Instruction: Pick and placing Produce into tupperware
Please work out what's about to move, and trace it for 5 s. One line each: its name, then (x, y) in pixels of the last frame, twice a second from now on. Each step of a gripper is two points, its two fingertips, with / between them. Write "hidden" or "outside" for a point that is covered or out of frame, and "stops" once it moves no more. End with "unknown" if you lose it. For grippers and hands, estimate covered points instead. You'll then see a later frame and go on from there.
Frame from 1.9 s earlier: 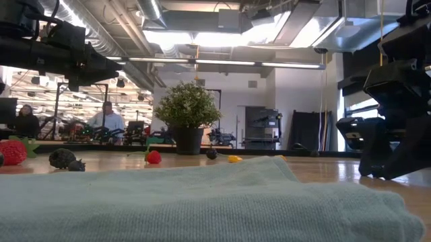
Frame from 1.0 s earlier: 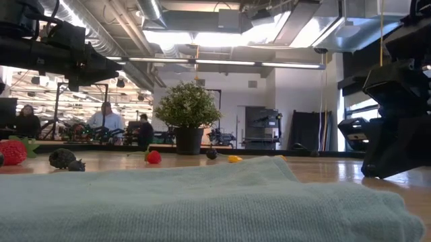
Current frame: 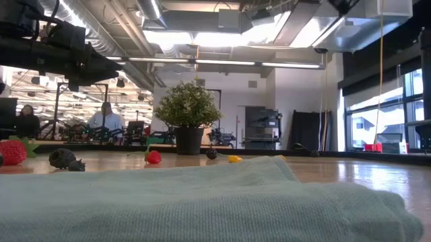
robot's right gripper: outside outside outside outside outside outside (296, 28)/(300, 32) (289, 51)/(299, 56) (293, 65)/(308, 70) (296, 109)/(313, 111) (297, 122)/(314, 124)

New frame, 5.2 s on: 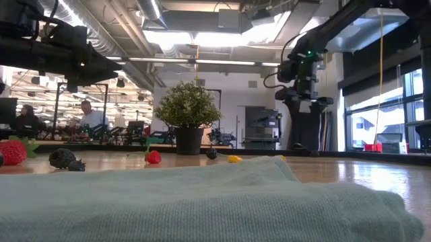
robot's right gripper: (294, 125)/(311, 127) (303, 133)/(321, 135) (304, 143)/(322, 145) (305, 151)/(323, 152) (302, 147)/(320, 148) (304, 150)/(320, 152) (305, 150)/(321, 152) (307, 151)/(322, 152) (309, 151)/(322, 152) (308, 151)/(321, 153) (310, 159)/(323, 161)

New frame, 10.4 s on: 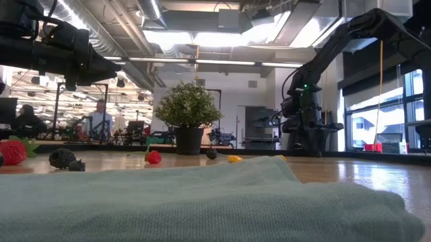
blackberry: (317, 154) (319, 154) (319, 154) (319, 154) (319, 154) (319, 154) (319, 154) (319, 154) (319, 154) (317, 153) (314, 134)
robot's right gripper: (314, 154)/(320, 154) (315, 154)/(321, 154) (315, 155)/(324, 155) (318, 154)/(325, 154) (317, 154)/(325, 154) (315, 154)/(325, 154) (313, 155)/(325, 154) (313, 155)/(323, 155) (314, 155)/(322, 155) (316, 154)/(321, 154) (316, 133)/(321, 134)

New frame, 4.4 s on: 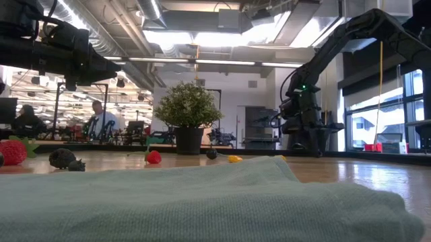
blackberry: (318, 154) (315, 147) (312, 81) (360, 12) hidden hidden hidden hidden (408, 158) (413, 164) (418, 169)
clear plastic tupperware: hidden hidden hidden hidden hidden hidden (426, 131) (412, 136) (399, 141) stops
robot's right gripper: (316, 154)/(321, 155) (318, 141)/(323, 141) (310, 78)/(314, 82) outside outside outside outside outside (410, 136)/outside (327, 50)/(340, 59) (247, 39)/(257, 42)

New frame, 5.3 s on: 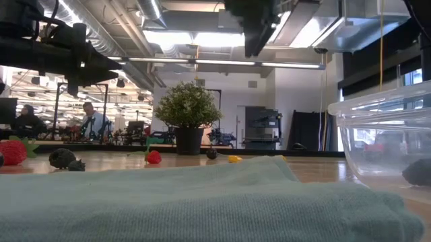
small yellow pepper: (276, 159) (276, 159) (276, 159) (276, 159) (276, 159) (276, 159) (276, 159) (276, 159) (276, 159) (276, 106) (302, 1)
robot's right gripper: (248, 60)/(255, 58) (262, 120)/(274, 119) (261, 145)/(278, 145) (263, 149)/(280, 149) (264, 151)/(281, 151) (272, 167)/(291, 167) (267, 164)/(286, 164) (270, 164)/(282, 164) (279, 164)/(279, 164) (267, 106)/(268, 106) outside

